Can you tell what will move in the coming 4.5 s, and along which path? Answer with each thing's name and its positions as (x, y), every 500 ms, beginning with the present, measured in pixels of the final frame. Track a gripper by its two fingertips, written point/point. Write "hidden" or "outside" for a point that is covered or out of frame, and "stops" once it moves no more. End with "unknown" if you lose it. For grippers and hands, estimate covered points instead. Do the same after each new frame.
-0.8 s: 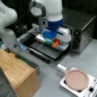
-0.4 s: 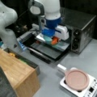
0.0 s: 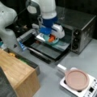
orange toy carrot: (52, 38) (50, 36) (50, 34) (53, 35) (54, 38) (54, 39) (54, 39) (54, 39) hidden hidden
gripper: (51, 37)/(55, 39) (48, 35)/(52, 38) (49, 33)/(53, 34) (50, 33)/(54, 35) (49, 34)/(56, 37) (49, 35)/(56, 37) (44, 41)/(54, 42) (44, 45)/(56, 42) (47, 46)/(59, 42) (47, 49)/(57, 42)

